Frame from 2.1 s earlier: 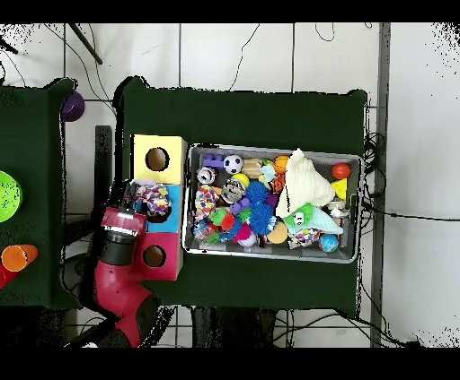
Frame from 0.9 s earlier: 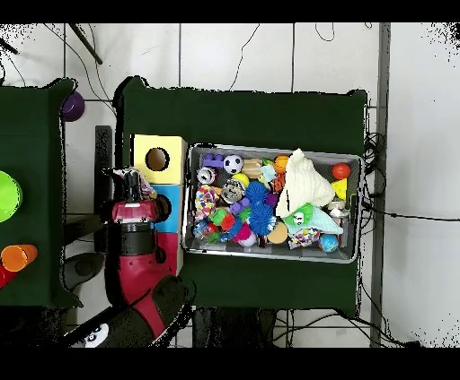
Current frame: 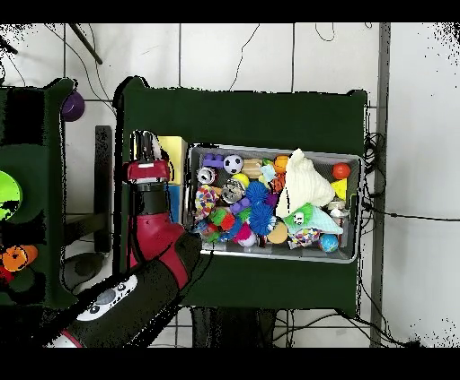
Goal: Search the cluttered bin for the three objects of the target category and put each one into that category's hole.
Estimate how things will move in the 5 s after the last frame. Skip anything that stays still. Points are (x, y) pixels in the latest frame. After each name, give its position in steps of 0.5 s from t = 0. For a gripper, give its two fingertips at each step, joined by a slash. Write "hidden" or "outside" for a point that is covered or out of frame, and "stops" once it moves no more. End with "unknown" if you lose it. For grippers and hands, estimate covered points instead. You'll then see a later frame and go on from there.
multicolored spotted cloth: (145, 152) (140, 147) (142, 146) (146, 147) (151, 151) (159, 153) (158, 154) (153, 154) (150, 156) (146, 159) (145, 159)
gripper: (146, 134)/(146, 134) (135, 125)/(135, 125) (142, 124)/(142, 124) (142, 126)/(142, 126) (166, 133)/(166, 133) (182, 138)/(182, 138) (183, 145)/(183, 145) (175, 145)/(175, 145) (166, 145)/(166, 145) (165, 150)/(165, 150) (164, 150)/(164, 150)

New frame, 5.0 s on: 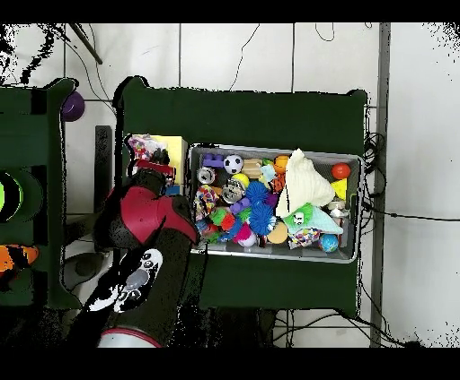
gripper: (164, 150)/(164, 150) (162, 160)/(162, 160) (162, 163)/(162, 163) (160, 162)/(162, 163) (157, 159)/(166, 161) (157, 161)/(160, 162) (155, 163)/(155, 163) (156, 164)/(157, 164) (153, 163)/(166, 167) (143, 165)/(157, 169) (148, 163)/(148, 164)

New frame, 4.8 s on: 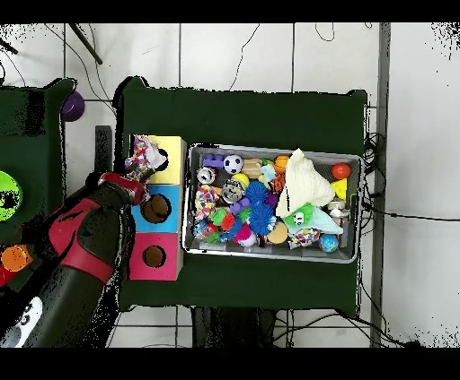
multicolored spotted cloth: (143, 165) (143, 166) (143, 166) (143, 167) (143, 167) (143, 166) (142, 164) (142, 164) (141, 167) (139, 169) (138, 173)
gripper: (141, 164)/(153, 168) (146, 157)/(146, 157) (138, 154)/(138, 154) (124, 156)/(127, 157) (121, 146)/(136, 150) (129, 146)/(145, 151) (147, 142)/(162, 148) (148, 147)/(163, 153) (141, 155)/(150, 158) (144, 158)/(144, 158) (143, 167)/(143, 167)

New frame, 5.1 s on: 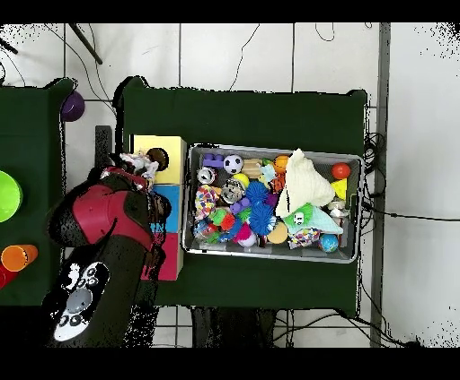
multicolored spotted cloth: (138, 174) (152, 161) (152, 148) (145, 147) (136, 150) (142, 149) (153, 147) (165, 148) (169, 154) (169, 159) (162, 163)
gripper: (145, 167)/(145, 167) (166, 153)/(166, 153) (162, 135)/(162, 135) (152, 140)/(152, 140) (140, 143)/(140, 143) (147, 141)/(147, 141) (163, 137)/(163, 137) (179, 140)/(179, 140) (181, 148)/(181, 148) (180, 155)/(180, 155) (171, 158)/(171, 158)

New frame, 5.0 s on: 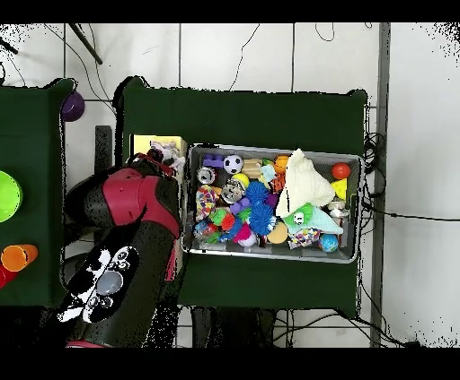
multicolored spotted cloth: (162, 163) (155, 166) (152, 169) (153, 170) stops
gripper: (171, 158)/(171, 158) (161, 160)/(161, 160) (154, 164)/(154, 164) (159, 160)/(159, 160) (164, 153)/(164, 153) (165, 146)/(165, 146) (166, 146)/(166, 146) (165, 146)/(172, 150) (165, 147)/(172, 151) (157, 154)/(166, 158) (153, 158)/(164, 163)

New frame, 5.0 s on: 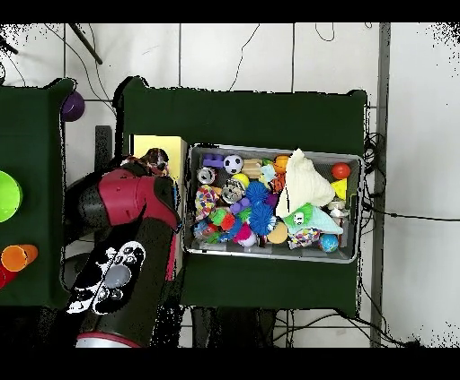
gripper: (153, 158)/(164, 163) (154, 161)/(154, 161) (151, 162)/(151, 162) (140, 160)/(154, 166) (133, 158)/(147, 163) (140, 157)/(140, 157) (143, 157)/(144, 158) (136, 155)/(151, 159) (135, 154)/(150, 159) (132, 155)/(148, 161) (126, 157)/(141, 163)

